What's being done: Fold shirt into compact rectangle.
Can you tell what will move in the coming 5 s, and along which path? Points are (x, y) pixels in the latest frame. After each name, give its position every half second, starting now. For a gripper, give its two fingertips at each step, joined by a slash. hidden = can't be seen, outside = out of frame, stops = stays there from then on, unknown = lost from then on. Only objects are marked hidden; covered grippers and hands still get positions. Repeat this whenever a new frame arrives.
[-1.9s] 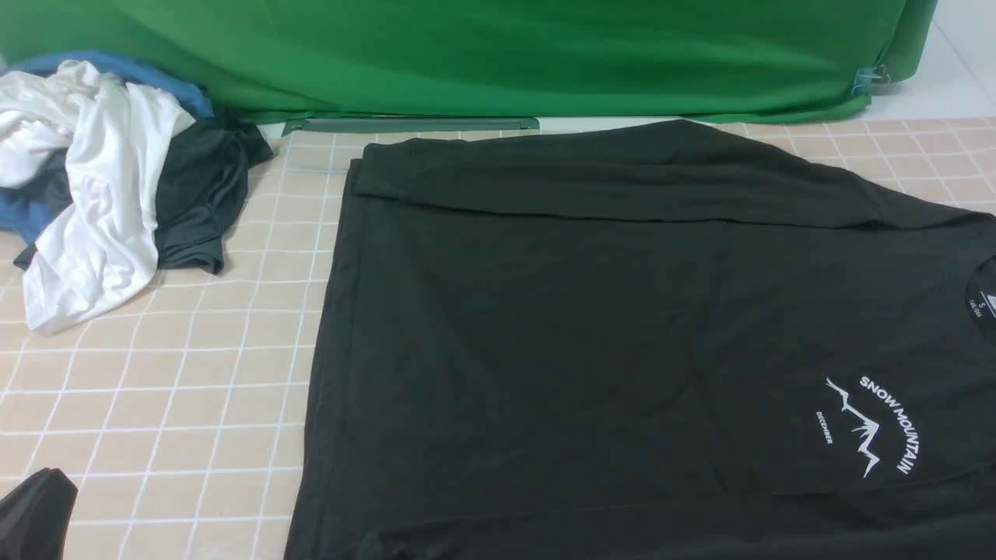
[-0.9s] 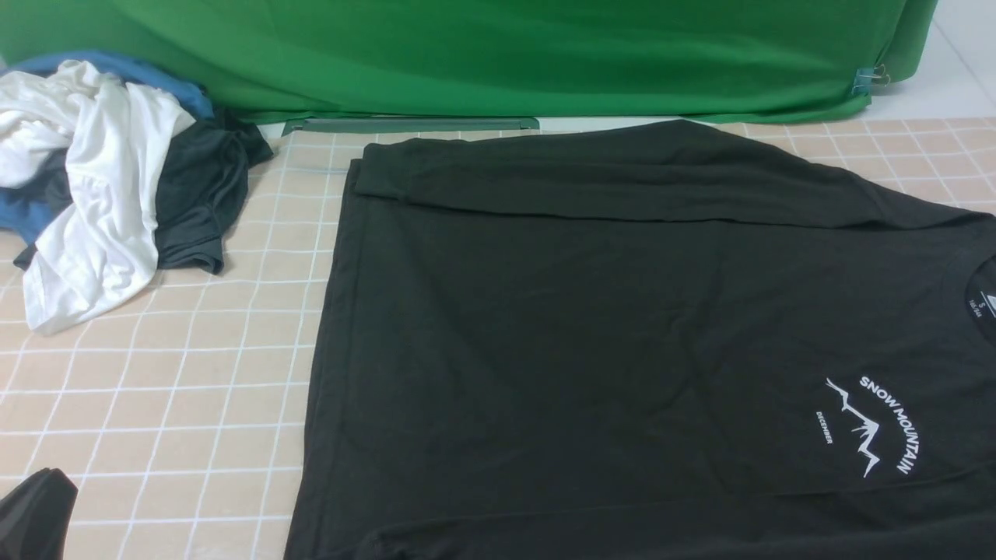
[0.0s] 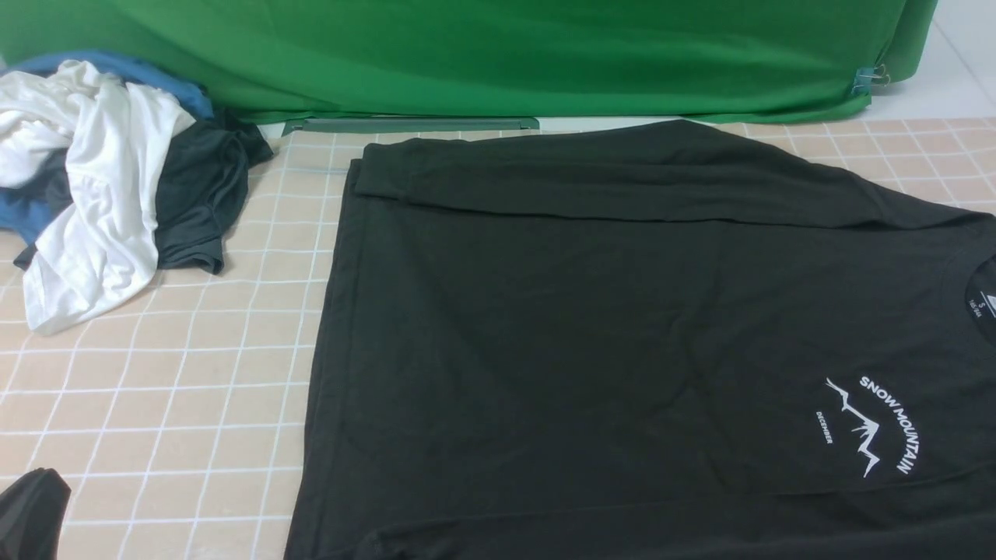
robot's left gripper: (42, 487)/(45, 487) (111, 470)/(111, 468) (46, 436)/(45, 434) (186, 458)/(188, 457) outside outside outside (269, 535)/(307, 537) (297, 548)/(354, 558) (305, 549)/(357, 558) outside

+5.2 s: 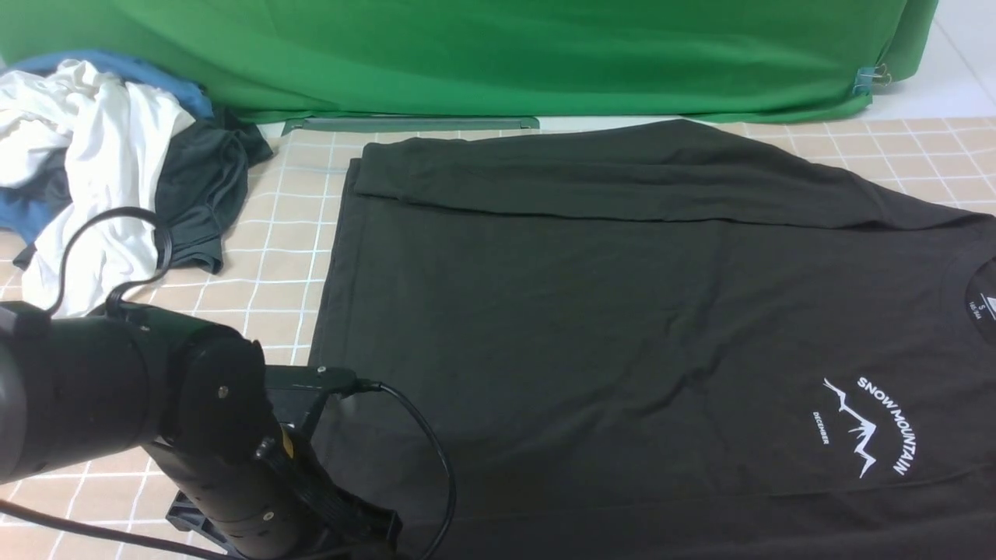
robot's left gripper: outside (319, 522)/(322, 523) (331, 286)/(334, 286) (371, 262)/(374, 262) (323, 179)/(367, 169) (369, 185)/(408, 167) (387, 189)/(422, 167) (407, 174)/(409, 172) (409, 138)/(411, 137) (362, 337)/(364, 336) (314, 301)/(361, 303)

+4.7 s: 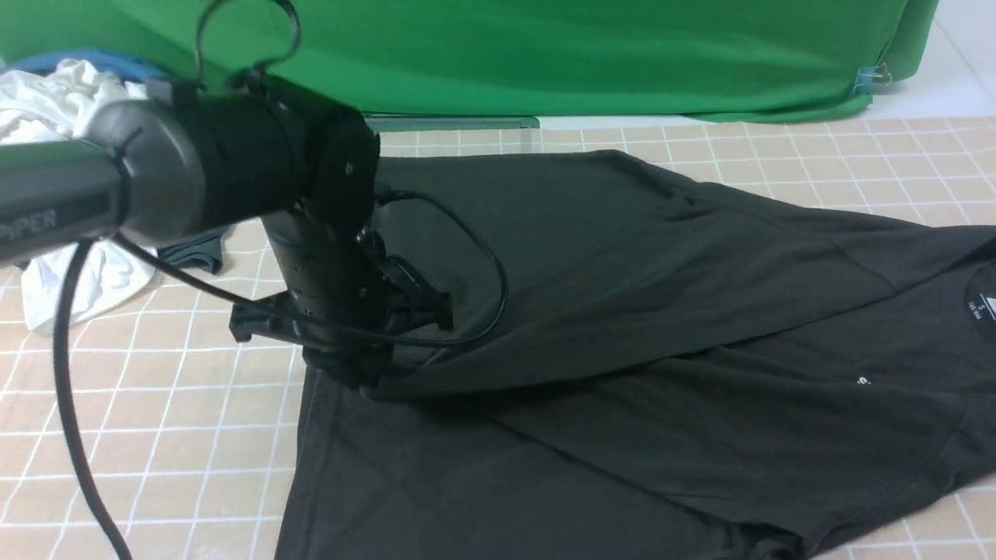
robot's left gripper: (360, 373)/(366, 372) (303, 283)/(377, 285) (281, 467)/(357, 462) outside outside (320, 533)/(325, 531) (295, 518)/(299, 518) (279, 521)/(284, 521) stops
robot's right gripper: outside outside outside outside outside outside outside/(881, 533) (946, 539)/(955, 535) (925, 545)/(988, 528) outside (978, 438)/outside

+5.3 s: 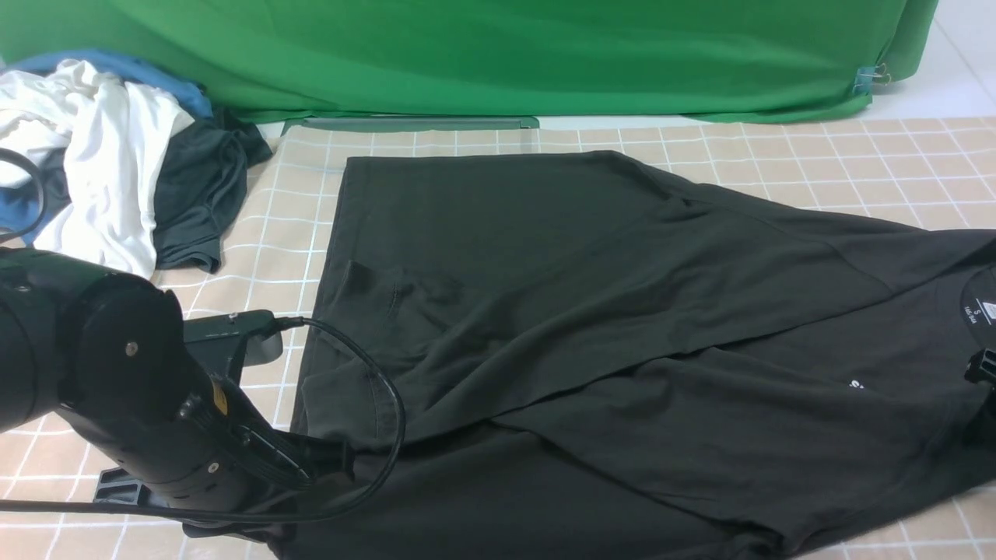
black long-sleeve shirt: (647, 364) (647, 364) (651, 370) (656, 354) (661, 330) (666, 298) (666, 283) stops
robot's left gripper: (277, 522)/(281, 522) (277, 522)/(281, 522) (277, 520)/(282, 520) (258, 554)/(263, 554) (329, 345)/(334, 344) (385, 213)/(388, 212) (387, 188)/(390, 187) (385, 199)/(388, 198) (368, 185)/(389, 178) (380, 187)/(381, 186) (384, 216)/(385, 216)
robot's right gripper: (974, 436)/outside (988, 417)/outside outside outside outside outside outside outside (876, 162)/(938, 152) (731, 220)/(781, 203) (751, 207)/(759, 204)

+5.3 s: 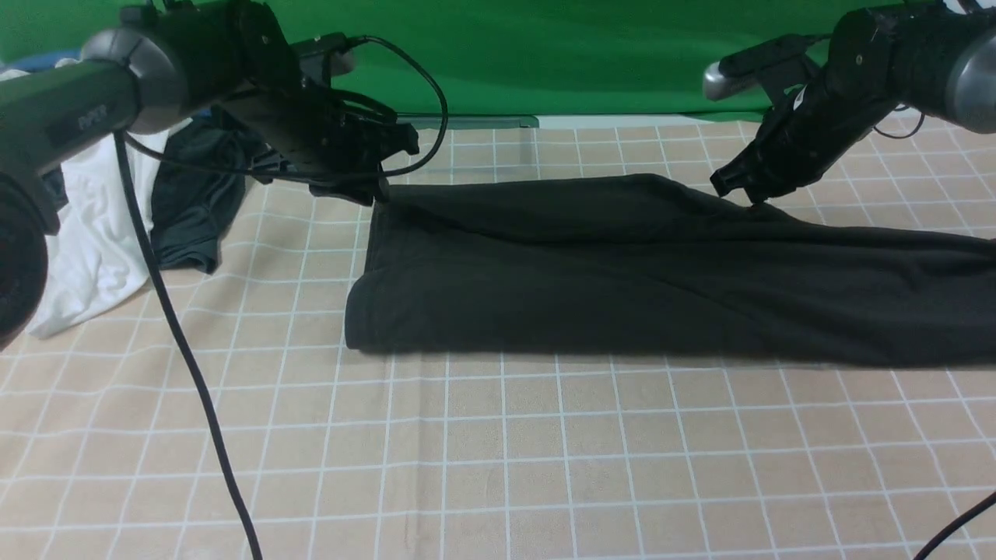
robot's left gripper: (375, 196)/(383, 195) (379, 214)/(419, 206) (408, 194)/(409, 193) (348, 154)/(349, 154) (343, 104)/(344, 104) (335, 103)/(336, 102) (333, 109)/(335, 108) (397, 302)/(406, 300) (374, 308)/(386, 306) (394, 337)/(406, 334) (355, 283)/(368, 282)
robot's right gripper: (752, 197)/(754, 196) (752, 168)/(754, 167) (755, 170)/(758, 169) (735, 199)/(738, 198) (637, 254)/(639, 253) (619, 150)/(621, 150) (762, 87)/(764, 86) (818, 109)/(821, 109) (839, 185)/(842, 185) stops

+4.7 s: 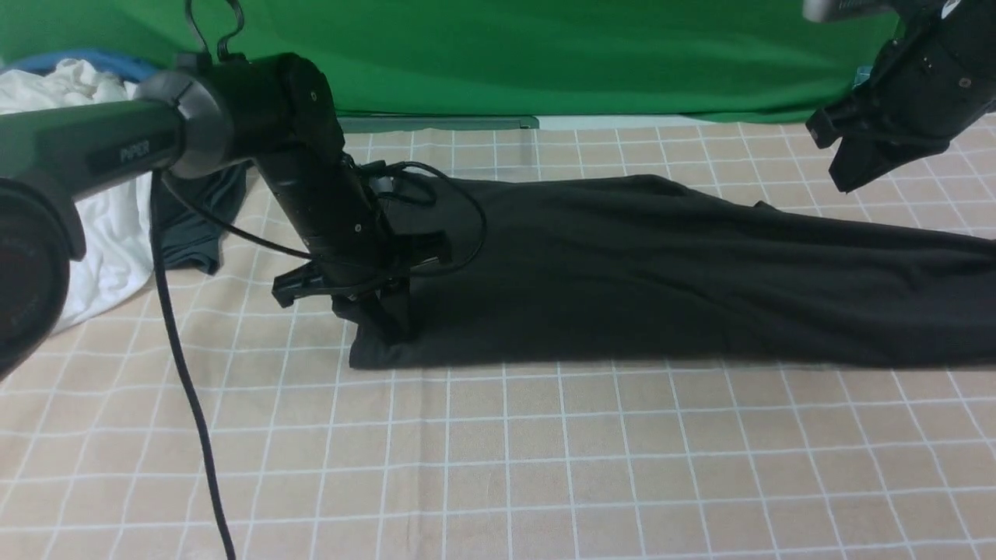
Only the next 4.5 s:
black long-sleeve shirt: (663, 278) (663, 278) (664, 278) (668, 277) (671, 277) (654, 280) (654, 280) (654, 280) (652, 280) (643, 280)
robot's left gripper: (395, 341)/(407, 339) (336, 270)/(360, 266) (352, 334)/(413, 321) (375, 334)/(431, 320) (408, 317)/(412, 316) (364, 292)/(366, 291) (365, 286)/(367, 286) (366, 287)/(368, 286) (368, 278)/(370, 277) (323, 195)/(325, 194)
robot's right gripper: (841, 180)/(844, 180) (843, 181)/(845, 181) (842, 181)/(845, 180) (842, 179)/(845, 179) (909, 180)/(911, 180) outside outside outside outside outside

